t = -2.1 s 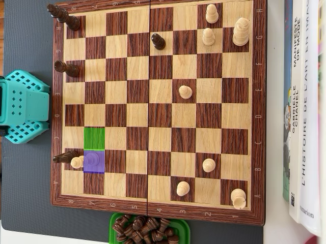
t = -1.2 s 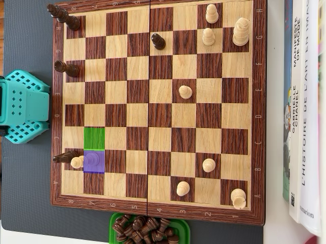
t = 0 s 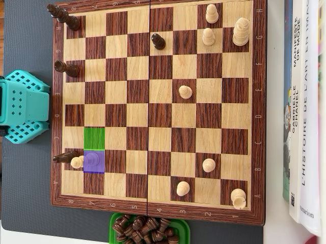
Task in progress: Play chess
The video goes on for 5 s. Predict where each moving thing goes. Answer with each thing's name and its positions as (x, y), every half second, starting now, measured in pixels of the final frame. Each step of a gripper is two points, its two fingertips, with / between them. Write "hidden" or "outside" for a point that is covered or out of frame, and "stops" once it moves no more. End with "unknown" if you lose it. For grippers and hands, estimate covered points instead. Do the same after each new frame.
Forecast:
gripper: outside outside outside outside (16, 156)/(8, 179) (57, 155)/(52, 168) (58, 149)/(54, 160) (62, 153)/(60, 164) (69, 156)/(66, 171) (75, 156)/(71, 170) (81, 157)/(78, 170)

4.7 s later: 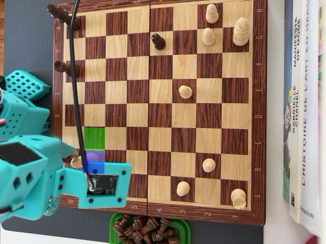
white chess queen: (86, 161) (86, 161) (86, 161) (86, 160) (86, 160) (86, 160) (86, 160) (85, 160) (83, 150) (83, 142) hidden
gripper: (77, 156)/(73, 169) (81, 157)/(78, 170) (82, 157)/(79, 170) (85, 155)/(82, 168) (83, 153)/(81, 166) (83, 153)/(82, 159) (83, 153)/(82, 158) (83, 154)/(82, 158) (78, 146)/(77, 151) (76, 135)/(75, 140) (76, 130)/(76, 135)

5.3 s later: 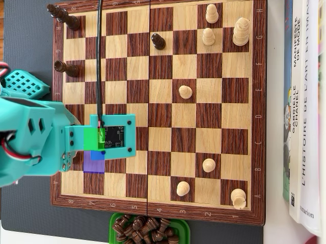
gripper: (78, 128)/(78, 133) (84, 130)/(84, 135) (83, 130)/(83, 134) (83, 130)/(83, 140) (84, 130)/(83, 142) (84, 132)/(82, 144) (82, 132)/(81, 145) (77, 130)/(75, 145) (98, 114)/(96, 130) (107, 93)/(106, 113) (64, 79)/(63, 105)

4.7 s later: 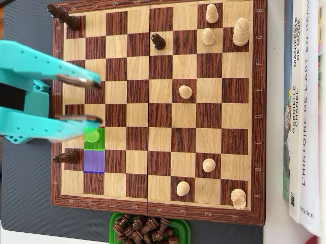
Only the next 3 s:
gripper: (98, 88)/(97, 110) (21, 72)/(19, 101) outside outside outside outside outside

